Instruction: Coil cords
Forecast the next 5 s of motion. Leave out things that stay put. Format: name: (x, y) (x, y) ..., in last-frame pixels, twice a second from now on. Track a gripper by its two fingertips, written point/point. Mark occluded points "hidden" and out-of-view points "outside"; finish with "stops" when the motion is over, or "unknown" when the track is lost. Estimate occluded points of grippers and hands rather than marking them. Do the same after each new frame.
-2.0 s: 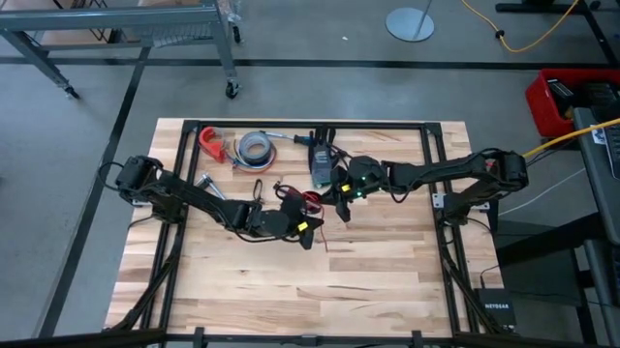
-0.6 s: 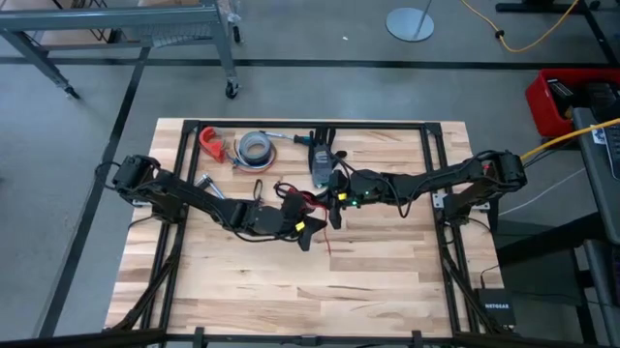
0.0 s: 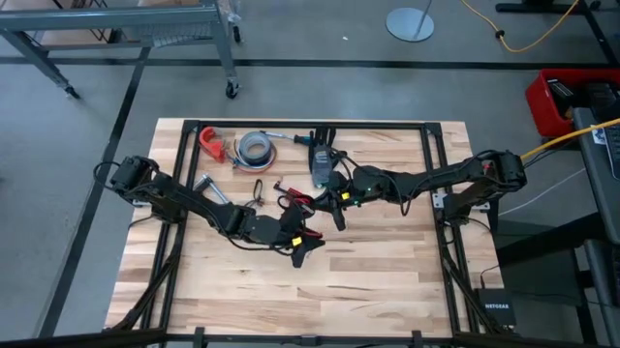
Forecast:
black spool of red wire: (304, 206) (308, 209) (313, 218) (314, 220) (312, 215) (306, 203) (302, 194) (301, 193) (301, 192) (303, 198) (309, 206)
robot's left gripper: (322, 238)/(324, 243) (311, 265)/(313, 271) (298, 254)/(301, 260) (279, 244)/(284, 250) (287, 228)/(293, 232) (304, 225)/(308, 229) (308, 224)/(312, 228) (311, 217)/(316, 223) (312, 216)/(317, 222) (312, 219)/(312, 219) (303, 233)/(303, 233)
robot's right gripper: (307, 203)/(307, 203) (312, 208)/(312, 208) (317, 217)/(317, 217) (320, 218)/(320, 218) (316, 214)/(316, 214) (308, 199)/(308, 199) (306, 192)/(306, 192) (304, 192)/(304, 192) (304, 191)/(304, 190) (304, 193)/(304, 193) (313, 208)/(313, 207)

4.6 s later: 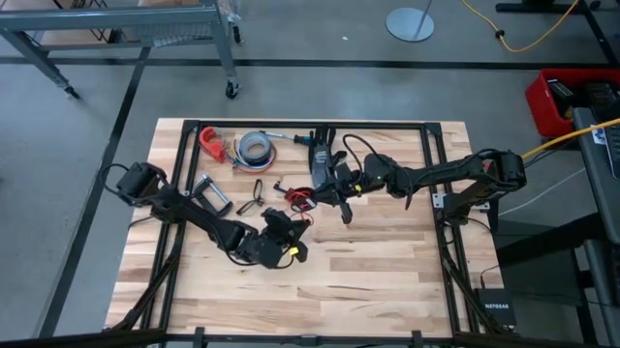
black spool of red wire: (303, 199) (311, 208) (319, 217) (319, 212) (316, 207) (310, 201) (305, 196) (306, 198) (308, 201) (309, 205) (312, 208)
robot's left gripper: (310, 221)/(311, 221) (302, 234)/(302, 234) (301, 236)/(301, 236) (309, 227)/(309, 227) (320, 214)/(320, 214) (330, 206)/(330, 206) (326, 213)/(326, 213) (320, 218)/(320, 218) (316, 226)/(316, 228) (315, 225)/(318, 230) (315, 229)/(320, 237)
robot's right gripper: (305, 196)/(305, 196) (315, 209)/(315, 209) (324, 214)/(324, 214) (326, 211)/(326, 211) (321, 203)/(321, 203) (316, 195)/(316, 195) (311, 192)/(311, 192) (310, 196)/(310, 196) (313, 206)/(313, 206) stops

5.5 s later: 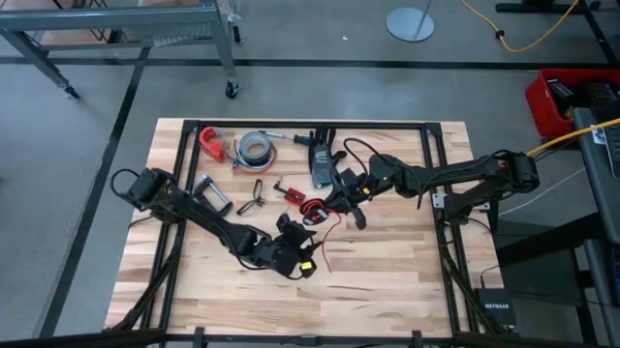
black spool of red wire: (314, 212) (314, 214) (315, 216) (318, 219) (320, 221) (322, 221) (325, 218) (326, 206) (323, 203) (311, 192) (307, 191)
robot's left gripper: (317, 233)/(322, 242) (318, 235)/(323, 243) (322, 226)/(327, 234) (323, 230)/(324, 231) (311, 241)/(311, 241) (296, 241)/(296, 241) (298, 229)/(298, 229) (307, 221)/(307, 221) (320, 209)/(320, 209) (325, 206)/(325, 206) (319, 212)/(319, 212)
robot's right gripper: (316, 209)/(316, 209) (319, 216)/(319, 215) (317, 212)/(317, 211) (317, 211)/(317, 211) (321, 218)/(321, 218) (327, 219)/(327, 219) (332, 213)/(332, 213) (333, 205)/(333, 205) (331, 201)/(331, 201) (317, 194)/(317, 193) (314, 191)/(314, 191)

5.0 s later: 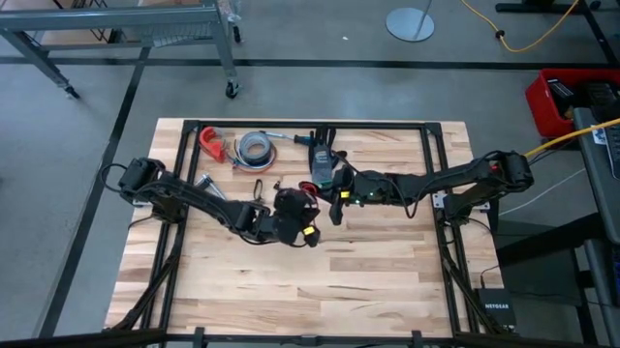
black spool of red wire: (307, 191) (307, 199) (306, 207) (307, 206) (309, 204) (309, 202) (308, 200) (310, 204) (314, 217) (325, 230) (333, 235)
robot's left gripper: (319, 212)/(319, 212) (316, 216)/(316, 216) (315, 223)/(316, 225) (315, 225)/(316, 227) (314, 232)/(316, 235) (314, 234)/(317, 239) (319, 230)/(323, 236) (321, 228)/(323, 232) (315, 238)/(315, 238) (309, 243)/(309, 243) (310, 239)/(310, 239)
robot's right gripper: (314, 191)/(314, 191) (313, 198)/(313, 197) (312, 206)/(312, 206) (311, 205)/(311, 205) (312, 204)/(312, 204) (313, 201)/(313, 201) (312, 200)/(312, 199) (312, 202)/(312, 202) (317, 215)/(317, 215) (330, 230)/(330, 229) (339, 233)/(339, 233)

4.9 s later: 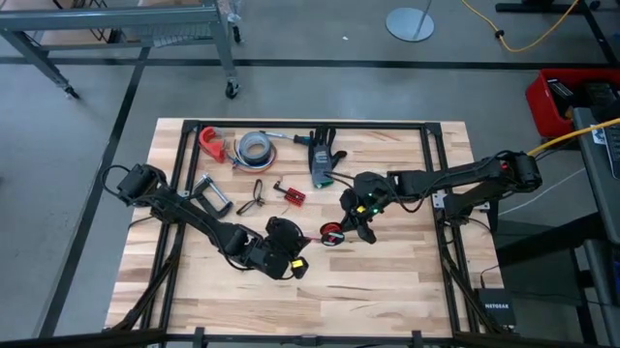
black spool of red wire: (332, 234) (335, 237) (334, 239) (332, 241) (331, 241) (330, 237) (312, 224) (293, 212) (277, 207) (263, 213) (250, 219)
robot's left gripper: (310, 240)/(310, 240) (317, 232)/(318, 233) (323, 233)/(323, 233) (323, 233)/(323, 233) (324, 233)/(324, 234) (324, 228)/(324, 228) (315, 222)/(315, 222) (292, 207)/(292, 207) (265, 187)/(265, 187) (237, 182)/(237, 182) (243, 210)/(243, 210)
robot's right gripper: (338, 233)/(338, 233) (341, 236)/(341, 235) (338, 236)/(338, 236) (336, 237)/(336, 237) (334, 237)/(334, 236) (333, 236)/(332, 234) (331, 233)/(329, 228) (346, 219)/(344, 214) (382, 196)/(381, 190) (407, 195)/(405, 190) (407, 198)/(406, 193)

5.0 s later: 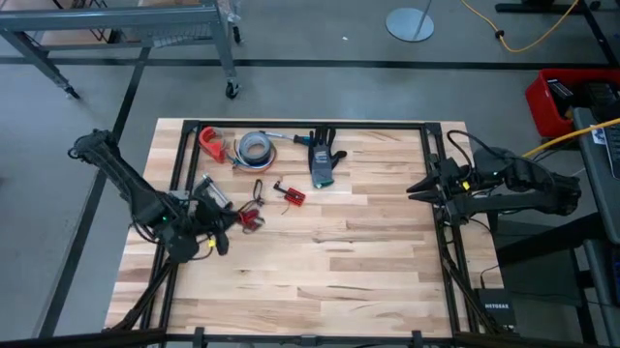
black spool of red wire: (250, 219) (278, 214) (295, 217) (296, 231) (295, 236) (301, 223) (304, 215) stops
robot's left gripper: (243, 210)/(243, 210) (274, 220)/(274, 220) (293, 207)/(293, 207) (291, 227)/(291, 227) (288, 230)/(288, 230) (286, 230)/(288, 230) (281, 244)/(283, 244) (292, 240)/(292, 240) (262, 217)/(262, 217) (256, 214)/(256, 214) (255, 192)/(255, 192)
robot's right gripper: (407, 198)/(406, 193) (407, 195)/(405, 189) (408, 193)/(406, 188) (408, 193)/(406, 188) (408, 193)/(406, 188) (408, 194)/(406, 189) (408, 196)/(406, 190) (415, 193)/(413, 188) (437, 192)/(434, 187) (427, 192)/(425, 186) (411, 195)/(410, 190)

